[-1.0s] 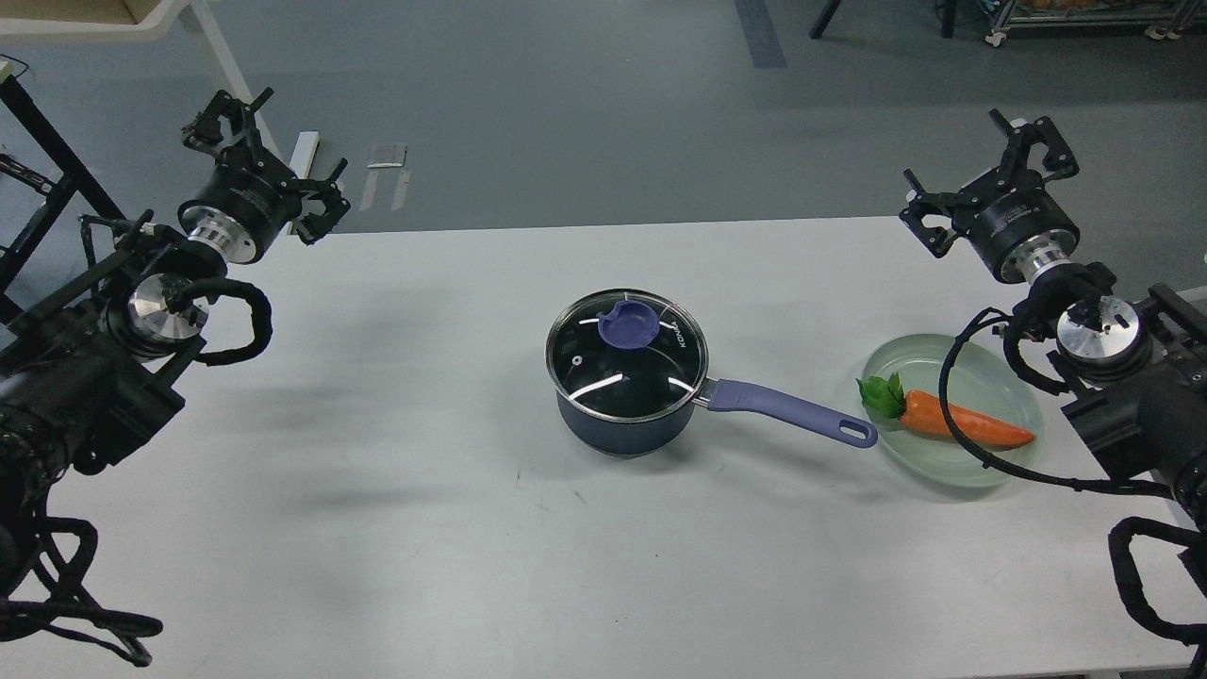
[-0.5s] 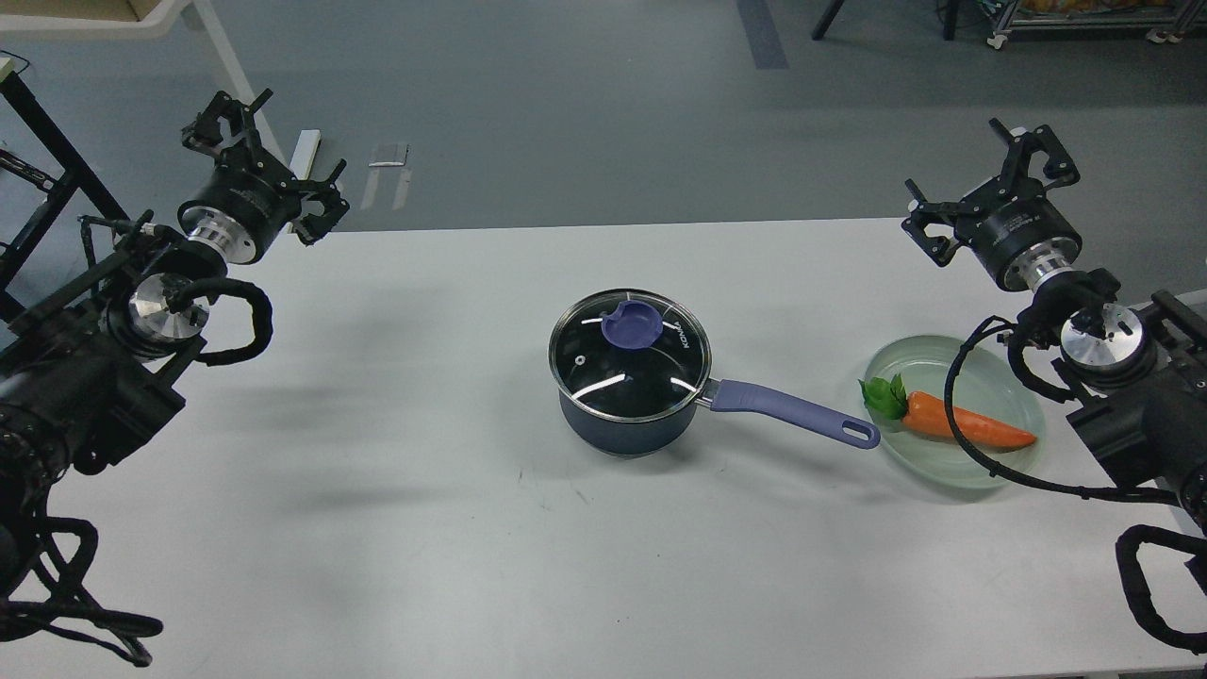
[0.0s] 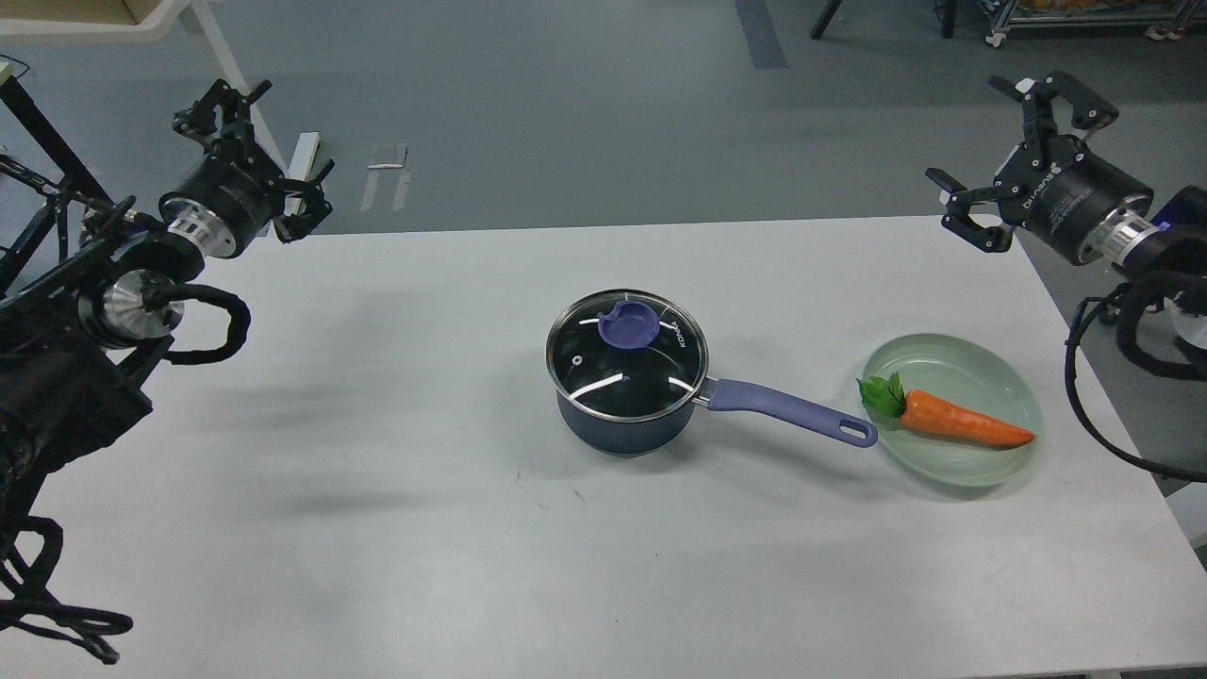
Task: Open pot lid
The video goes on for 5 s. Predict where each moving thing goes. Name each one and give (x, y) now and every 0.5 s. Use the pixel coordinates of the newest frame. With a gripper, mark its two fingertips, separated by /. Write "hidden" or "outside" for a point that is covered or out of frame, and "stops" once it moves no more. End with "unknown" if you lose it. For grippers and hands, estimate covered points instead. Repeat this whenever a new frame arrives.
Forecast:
robot's left gripper: (262, 87)/(323, 158) (279, 90)/(324, 167) (287, 100)/(331, 176) (287, 95)/(333, 172) (278, 91)/(325, 168) (300, 106)/(337, 182) (486, 135)/(465, 196) (634, 274)/(579, 251) (653, 356)/(610, 301) (641, 341)/(616, 310) (639, 329)/(621, 305)
robot's right gripper: (992, 83)/(929, 164) (893, 142)/(936, 181) (768, 339)/(819, 290) (751, 410)/(786, 366) (761, 416)/(780, 390) (764, 410)/(773, 397) (753, 416)/(762, 404) (744, 421)/(752, 409) stops

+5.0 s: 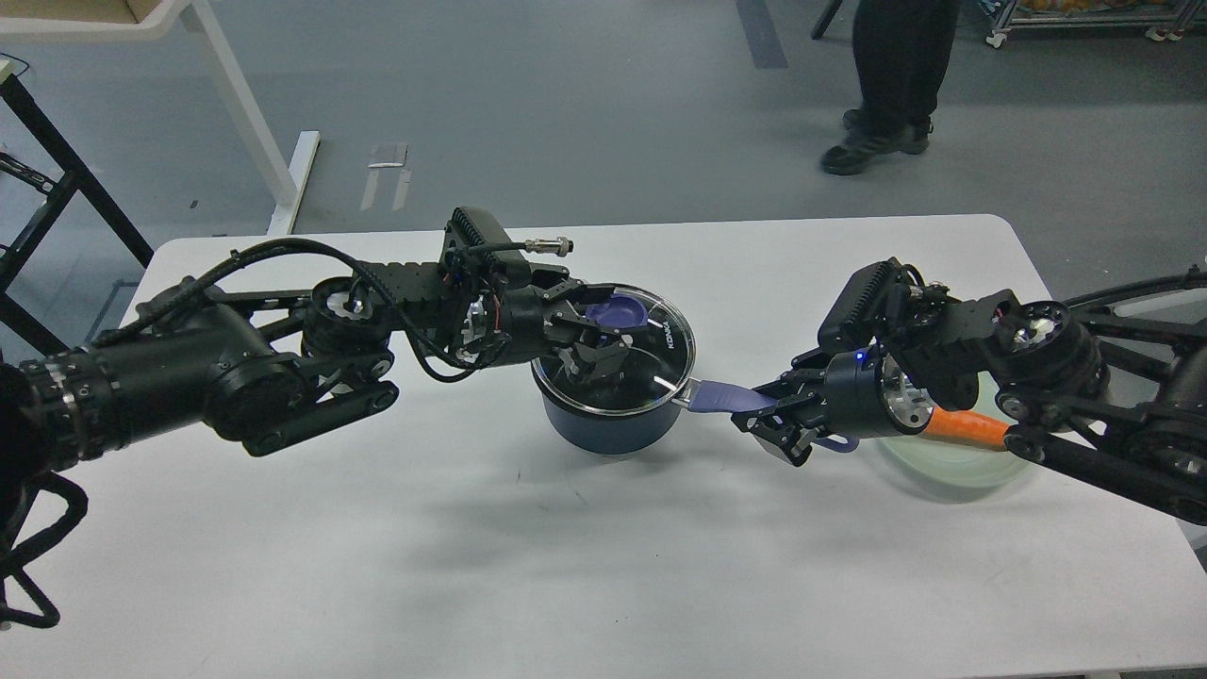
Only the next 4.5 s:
glass lid with blue knob: (615, 347) (447, 307) (277, 408) (273, 423) (266, 415) stops
robot's left gripper: (639, 327)/(620, 303) (442, 228)/(419, 210) (290, 381)/(266, 367) (275, 395)/(246, 380) (280, 396)/(223, 368) (238, 211)/(184, 232) (183, 88)/(180, 156) (266, 59)/(307, 134) (310, 85)/(363, 153) (292, 115)/(350, 179)
robot's right gripper: (738, 416)/(747, 403) (740, 417)/(749, 404) (740, 421)/(748, 407) (745, 422)/(754, 408) (744, 424)/(755, 408) (732, 428)/(765, 379) (702, 237)/(755, 214) (834, 28)/(858, 84) (956, 23)/(899, 105) (994, 89)/(911, 146)

